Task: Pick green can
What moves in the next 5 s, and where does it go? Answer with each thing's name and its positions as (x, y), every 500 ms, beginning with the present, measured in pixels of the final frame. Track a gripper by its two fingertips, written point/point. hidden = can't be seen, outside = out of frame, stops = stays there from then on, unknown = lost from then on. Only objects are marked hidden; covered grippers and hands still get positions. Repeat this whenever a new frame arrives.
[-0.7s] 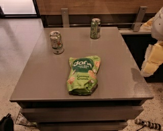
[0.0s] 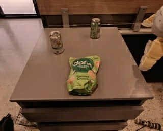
robot gripper: (141, 68)/(142, 24) (132, 52)/(143, 12) (123, 37)/(143, 1) (118, 32)/(138, 4) (114, 27)/(132, 6) (106, 28)/(124, 11) (99, 30)/(116, 15) (92, 32)/(110, 19) (90, 33)/(105, 22) (89, 32)/(98, 25) (89, 31)/(93, 26)

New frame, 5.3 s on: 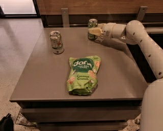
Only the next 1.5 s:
green can: (93, 29) (92, 30) (91, 28) (93, 22)
robot gripper: (88, 30)/(91, 26) (88, 31)/(91, 27) (87, 29)/(90, 25) (89, 24)/(92, 20)

